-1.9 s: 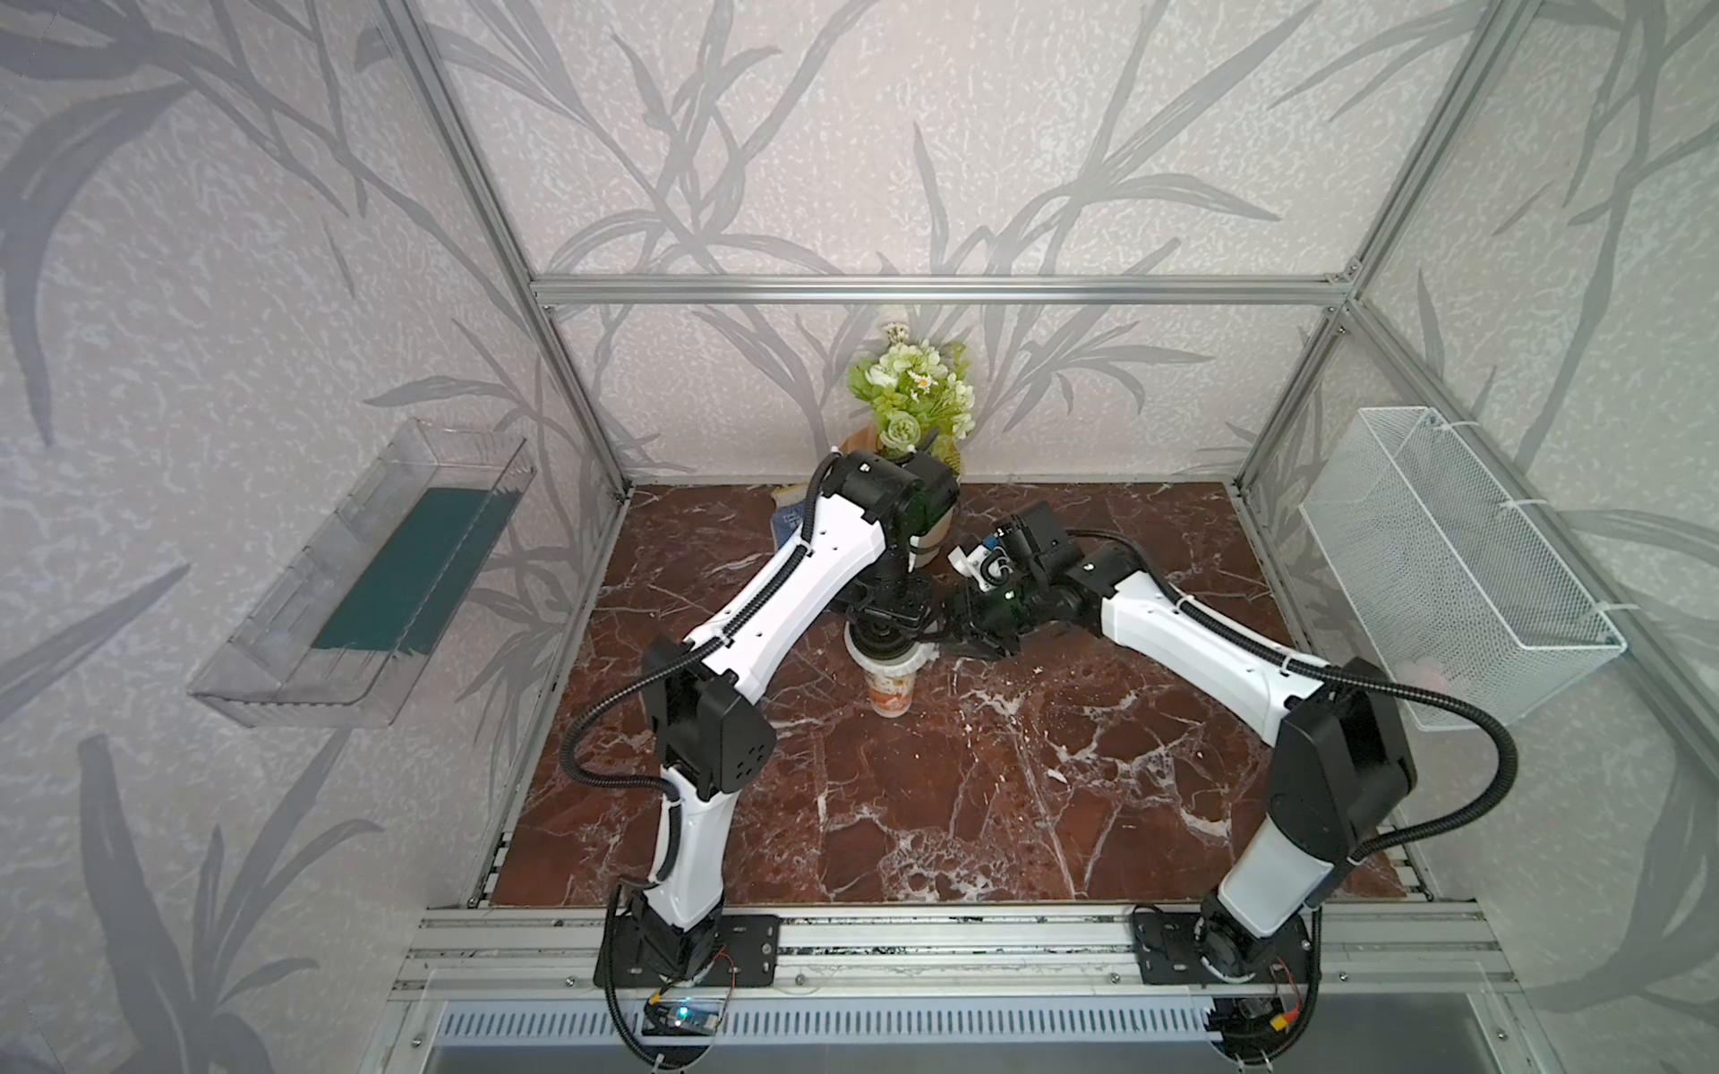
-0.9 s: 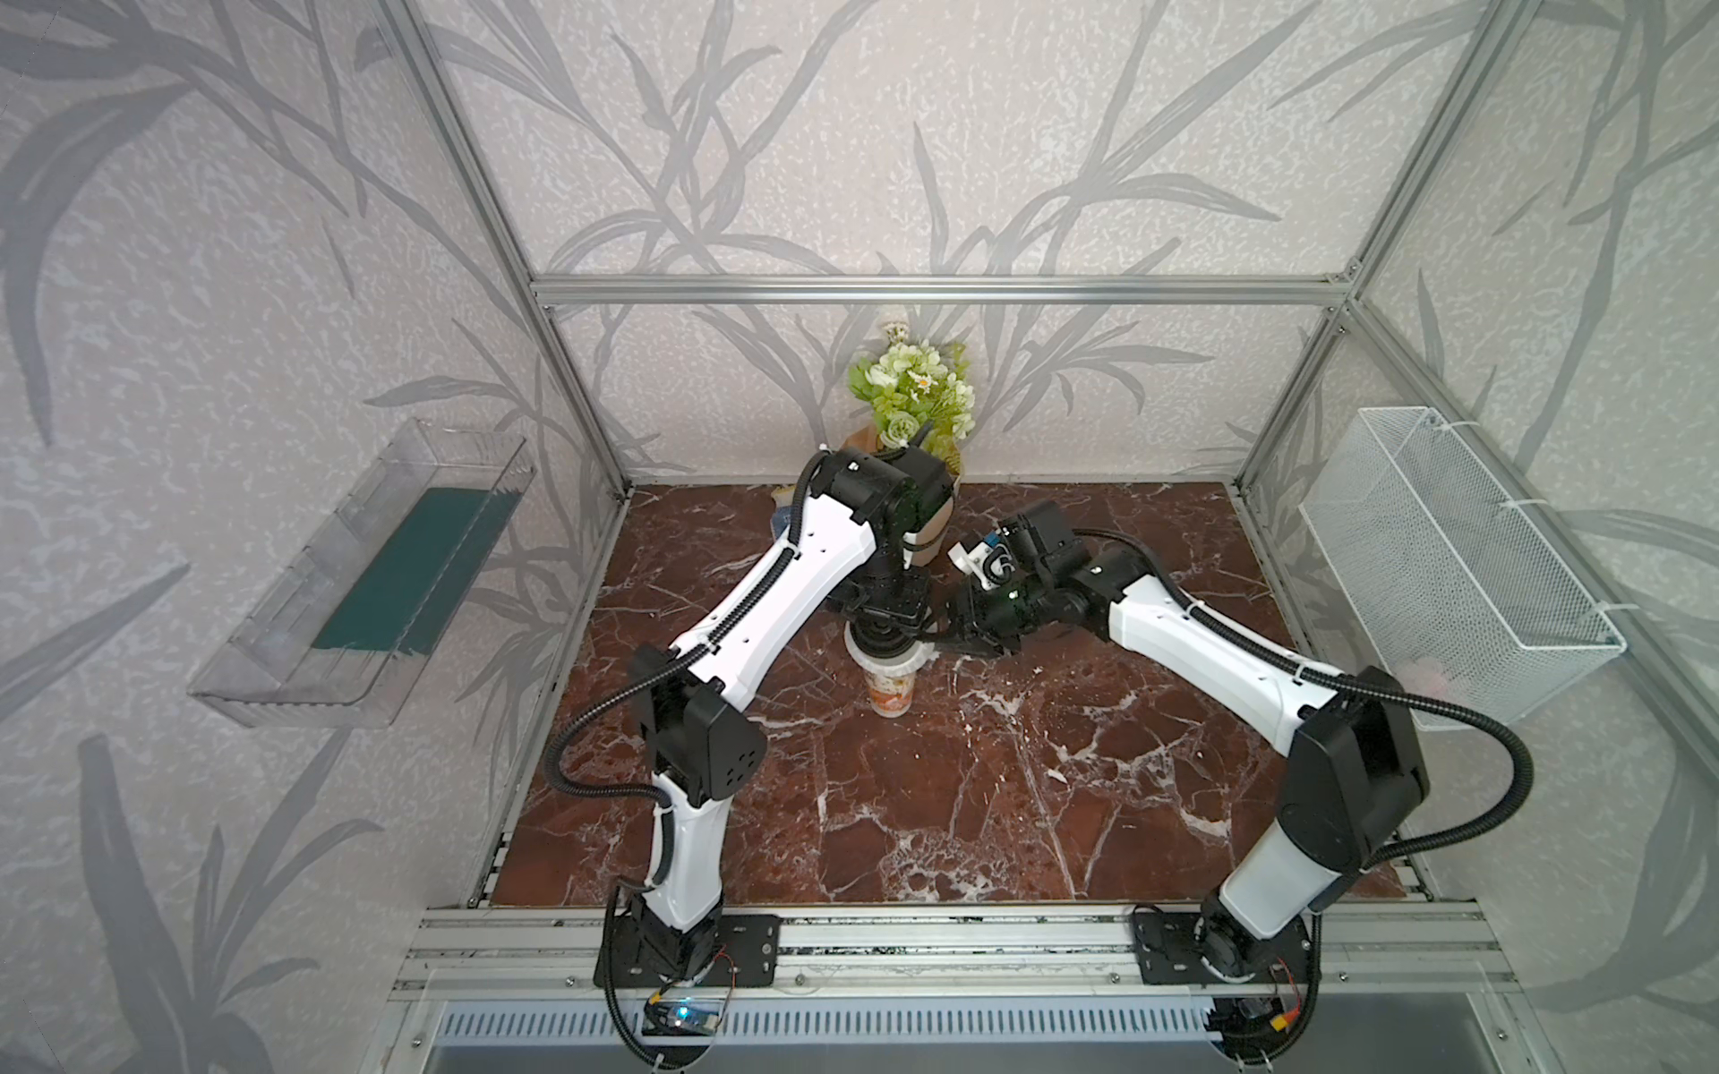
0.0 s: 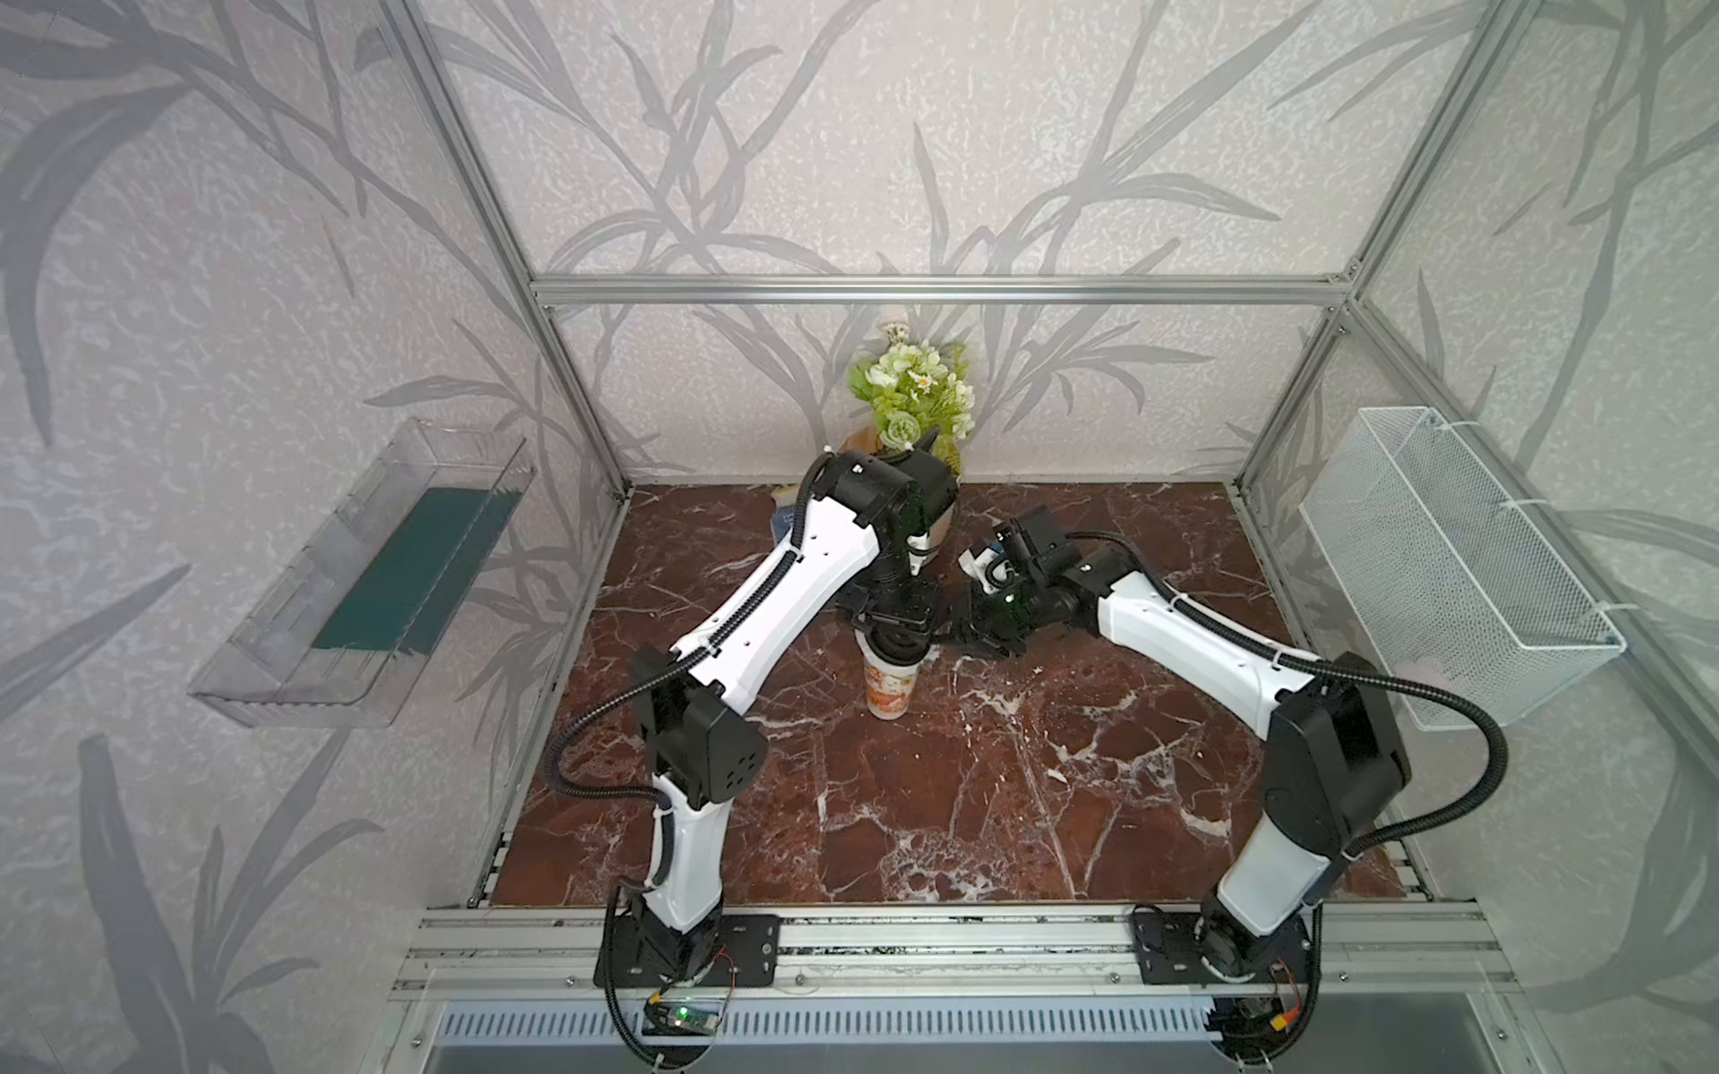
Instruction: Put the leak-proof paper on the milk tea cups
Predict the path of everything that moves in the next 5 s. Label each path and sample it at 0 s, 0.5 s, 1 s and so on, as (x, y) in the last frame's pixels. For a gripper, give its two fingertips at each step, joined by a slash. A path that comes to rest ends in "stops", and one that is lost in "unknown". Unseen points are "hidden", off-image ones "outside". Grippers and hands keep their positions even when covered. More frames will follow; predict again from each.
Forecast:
left gripper: (865, 623)/(929, 631) (857, 618)/(921, 626) (855, 619)/(920, 627) (852, 623)/(917, 631) (849, 607)/(911, 615) (818, 618)/(840, 641) (810, 637)/(803, 672) (820, 631)/(807, 667) stops
right gripper: (940, 620)/(945, 642) (935, 615)/(943, 636) (933, 616)/(941, 638) (929, 620)/(937, 642) (937, 613)/(944, 637) (935, 616)/(950, 645) (907, 621)/(930, 648) (881, 618)/(906, 641) (871, 627)/(898, 651) stops

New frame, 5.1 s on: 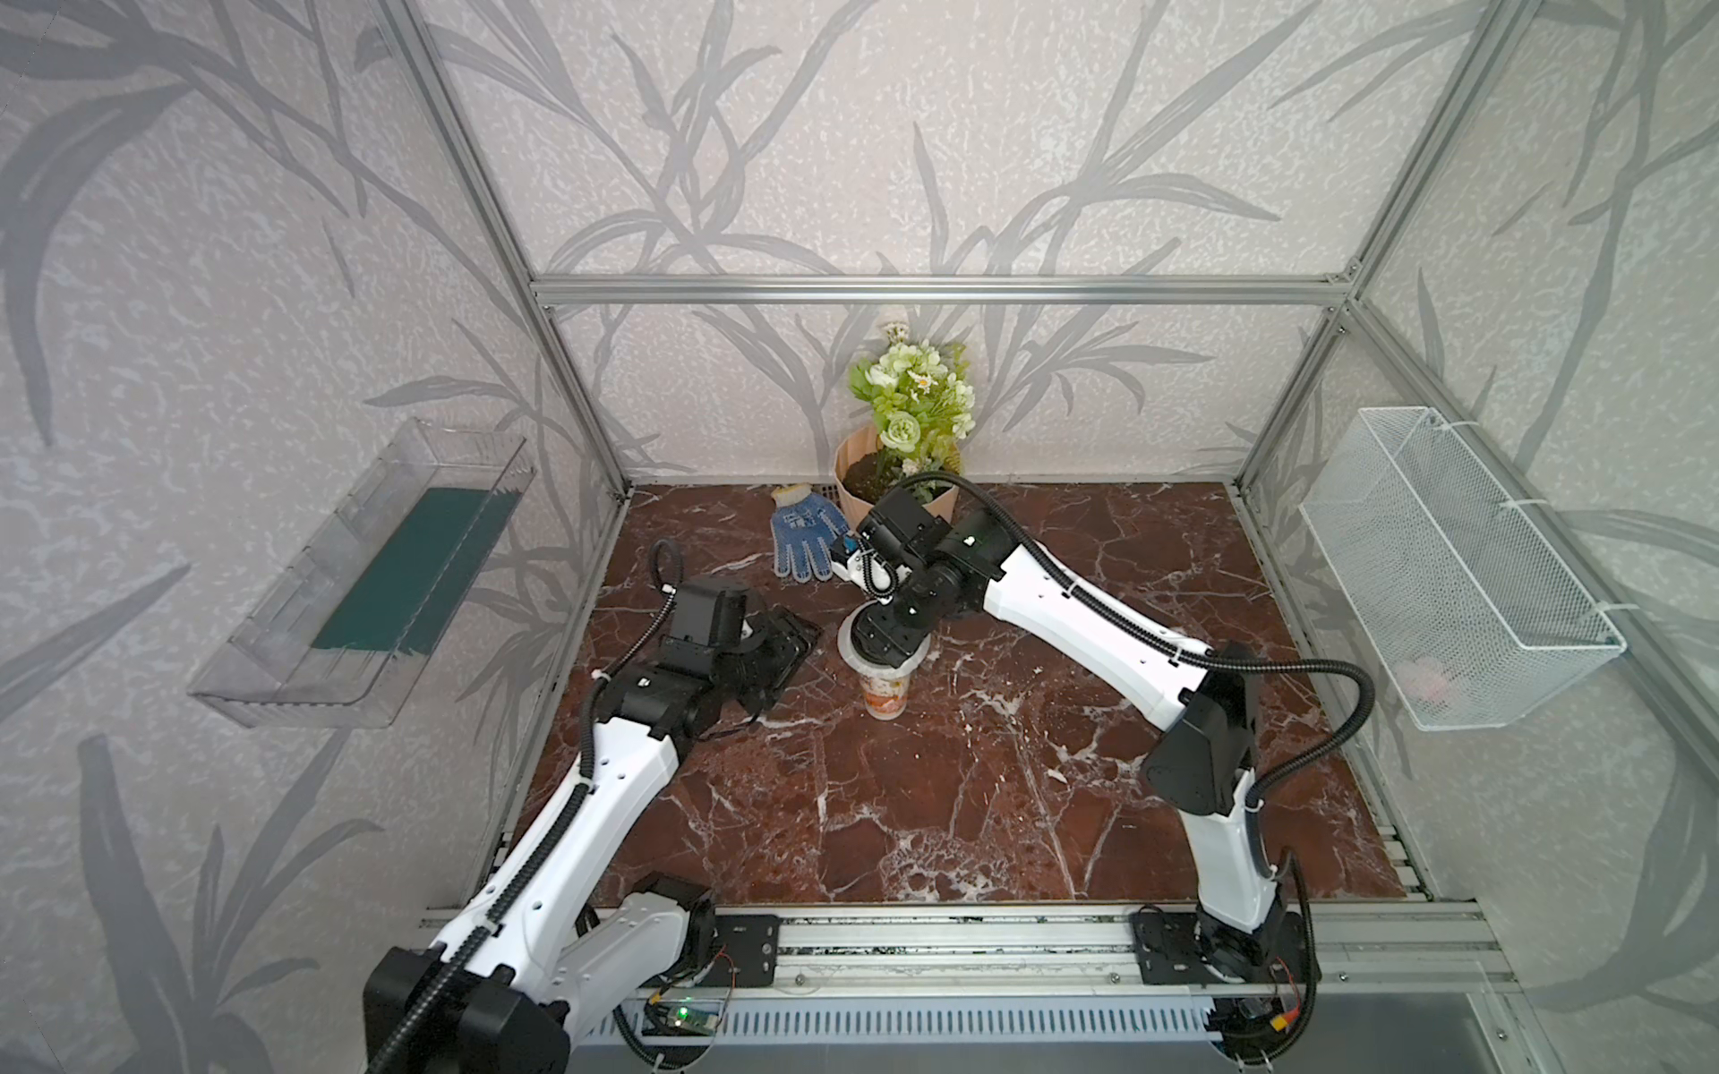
left gripper: (819, 626)/(806, 661) (818, 624)/(806, 659) (817, 623)/(806, 658) (817, 623)/(806, 658) (835, 618)/(819, 650) (835, 618)/(819, 650) (835, 618)/(819, 650) (832, 618)/(819, 650) (831, 620)/(817, 652) (840, 618)/(825, 651) (852, 616)/(837, 652)

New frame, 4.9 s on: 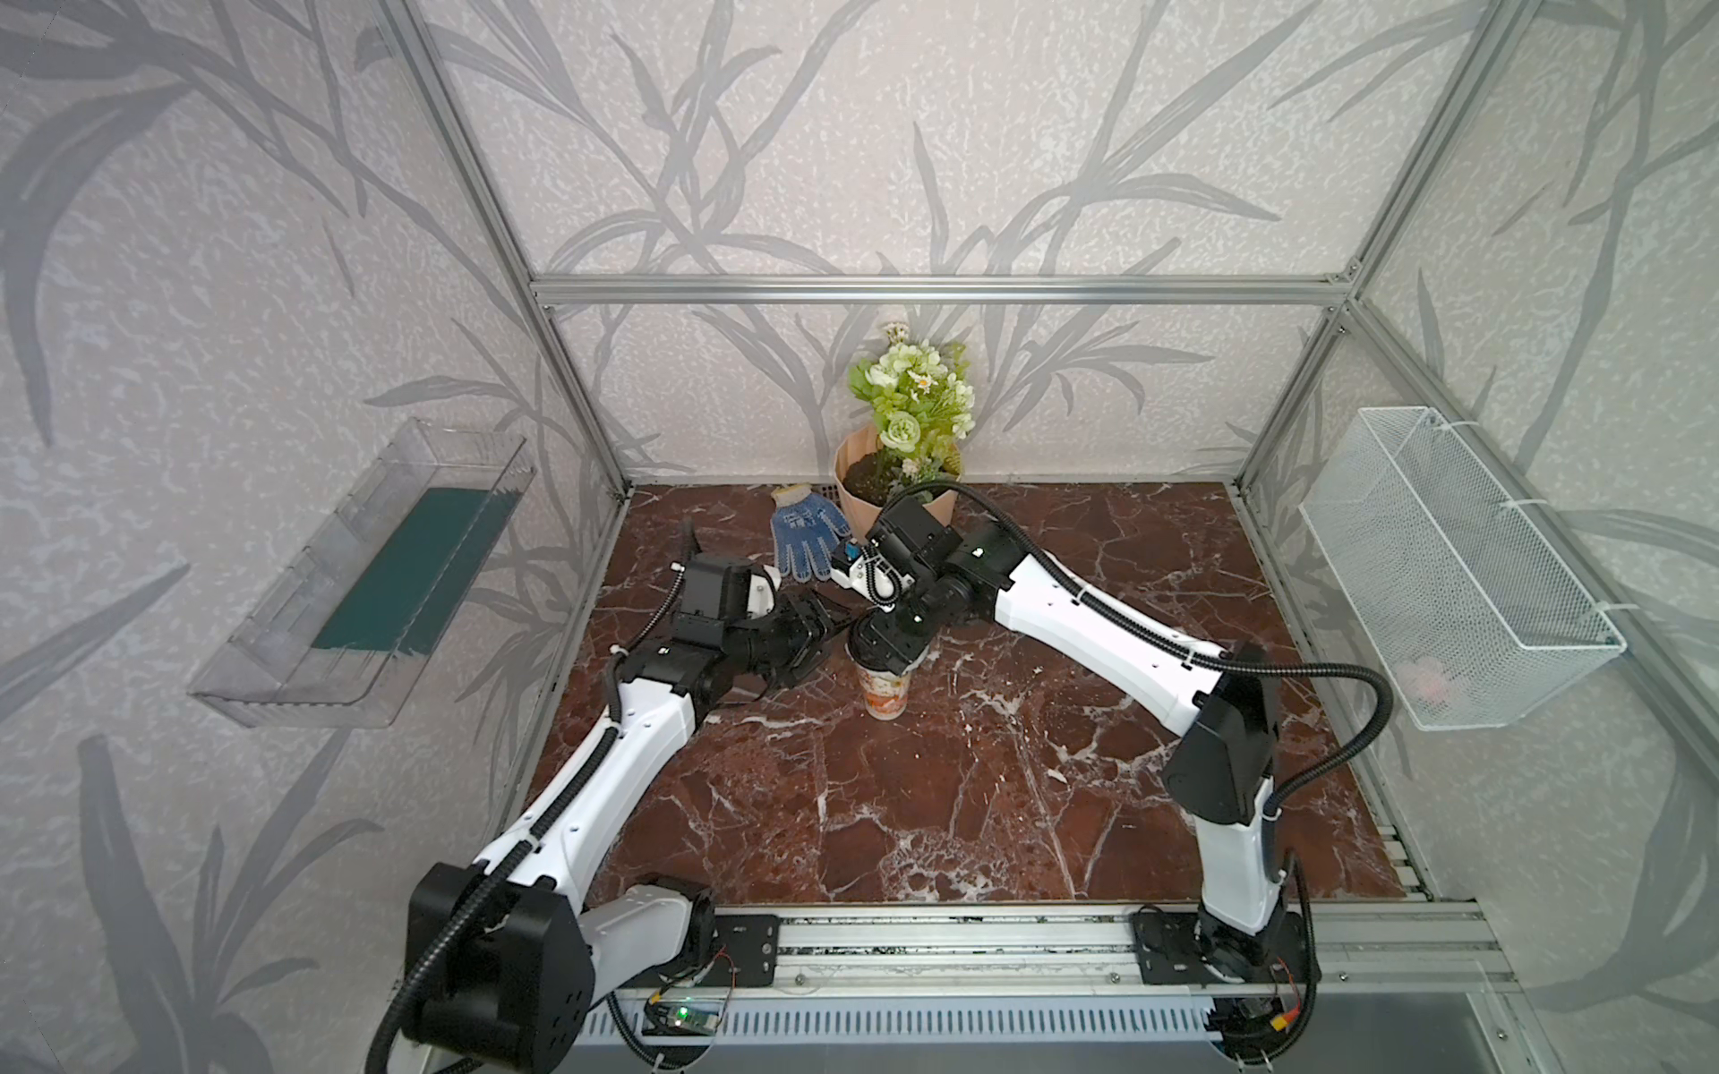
right gripper: (865, 639)/(894, 663) (865, 639)/(894, 663) (863, 641)/(893, 665) (859, 629)/(890, 655) (875, 625)/(898, 651) (906, 632)/(912, 659) (921, 641)/(923, 666) stops

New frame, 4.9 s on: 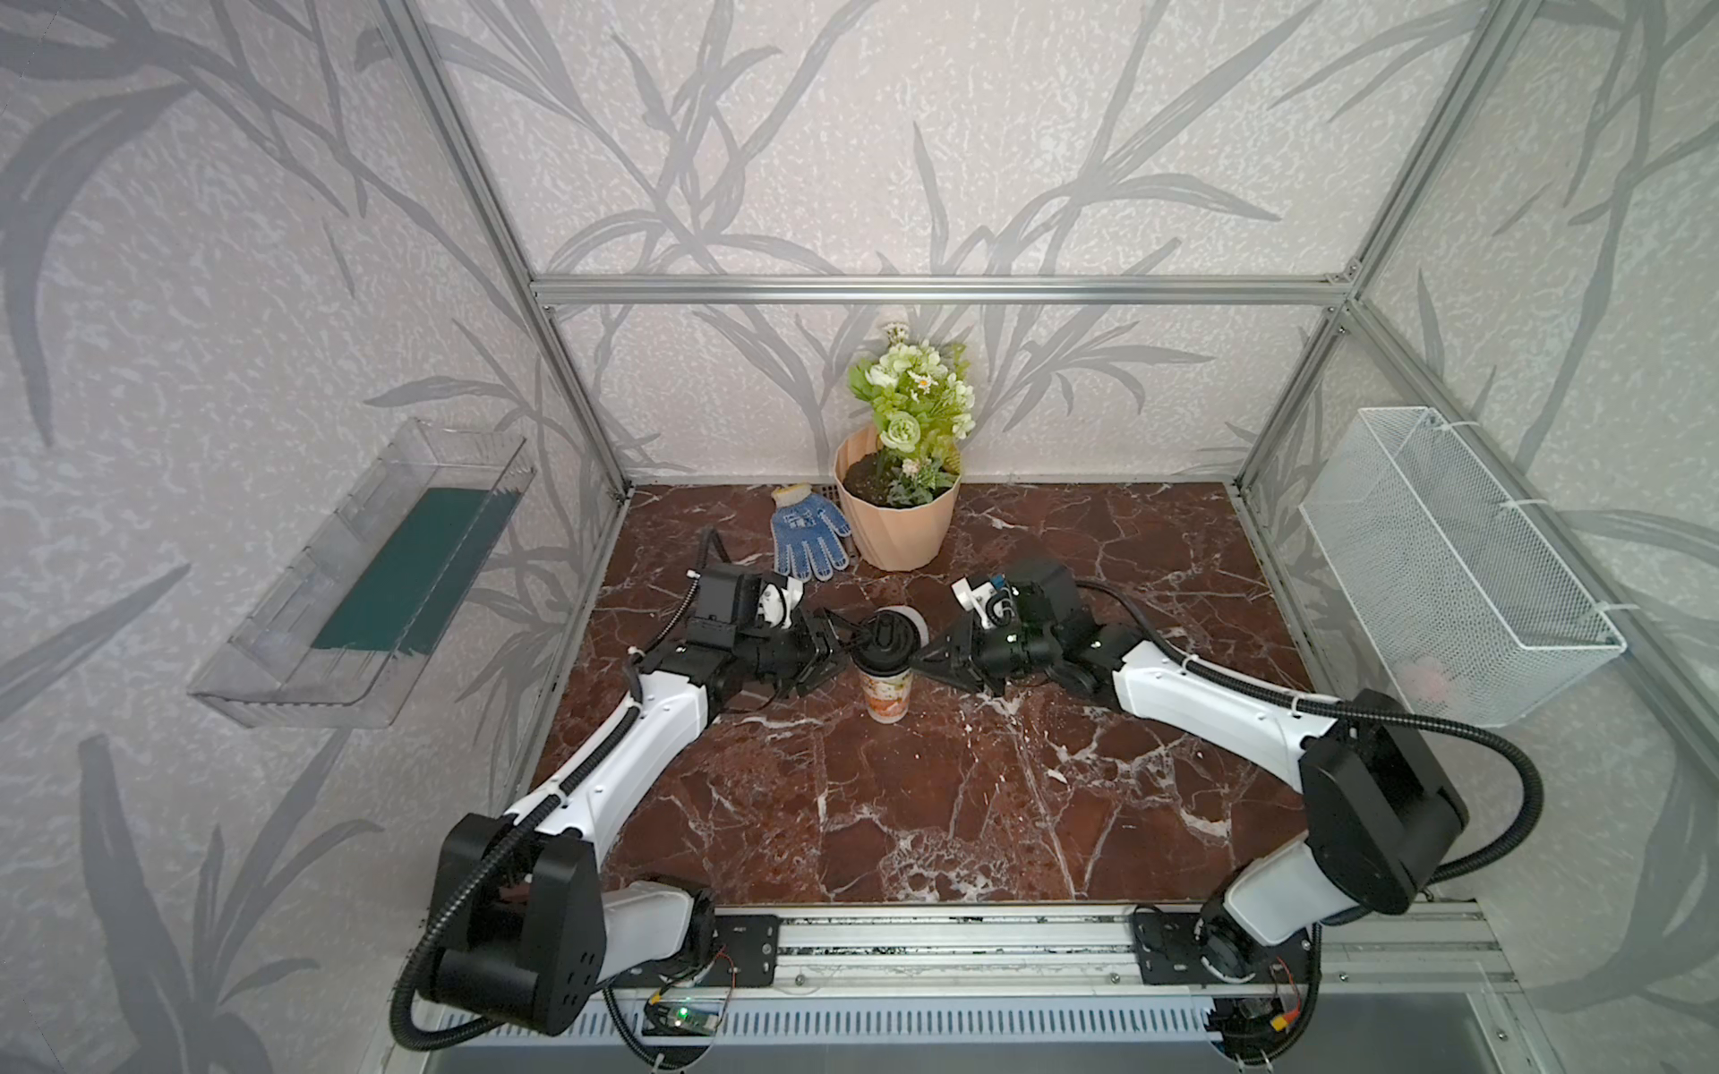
right gripper: (911, 655)/(927, 677) (932, 625)/(942, 645) (926, 627)/(938, 646) (919, 631)/(933, 650) (917, 635)/(929, 654) (911, 651)/(919, 670) (909, 668)/(901, 690) (900, 666)/(895, 690) (898, 664)/(894, 686) stops

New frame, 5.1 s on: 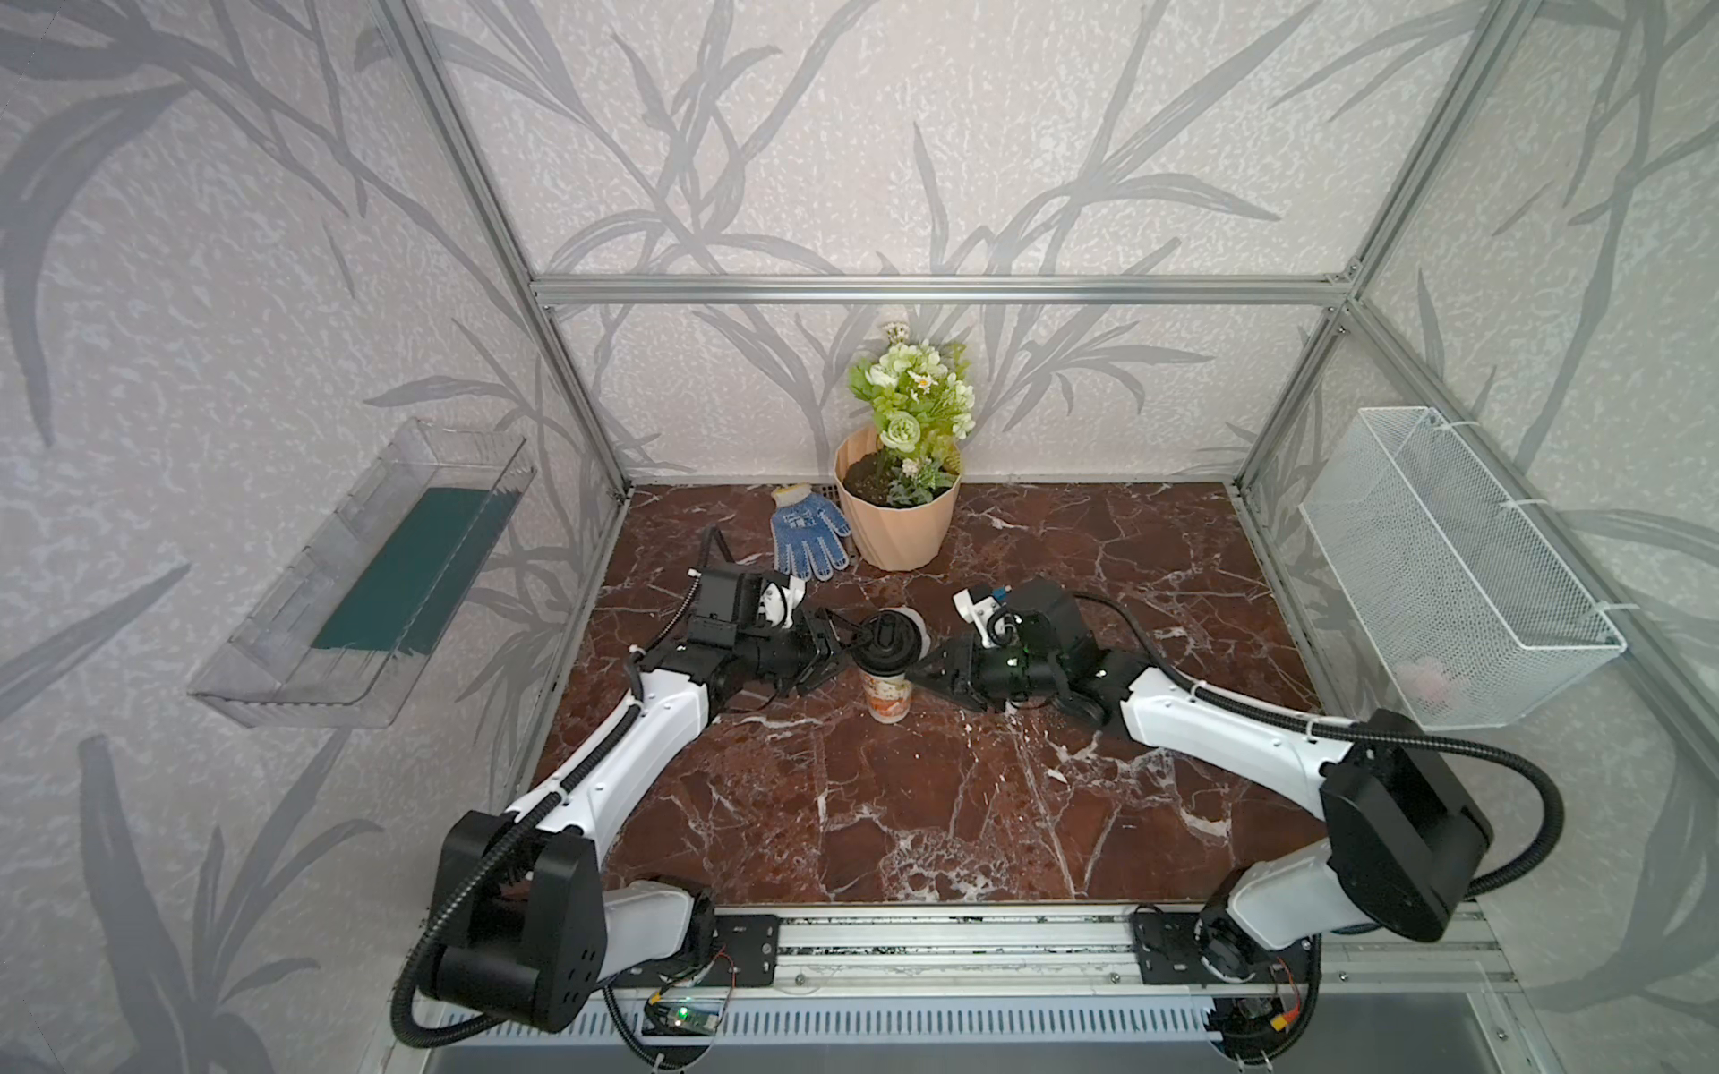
left gripper: (857, 626)/(843, 661) (857, 626)/(843, 661) (857, 626)/(843, 661) (857, 626)/(843, 661) (857, 626)/(843, 661) (857, 626)/(843, 661) (857, 626)/(843, 661) (857, 626)/(843, 661) (857, 626)/(838, 666) (853, 621)/(832, 668) (816, 618)/(805, 664)
right gripper: (911, 658)/(908, 679) (943, 596)/(937, 626) (924, 609)/(927, 631) (919, 618)/(929, 636) (951, 583)/(954, 609) (931, 602)/(934, 626) (920, 605)/(929, 629) (914, 609)/(927, 631) (924, 607)/(932, 631) (941, 577)/(951, 603) (987, 592)/(999, 624)

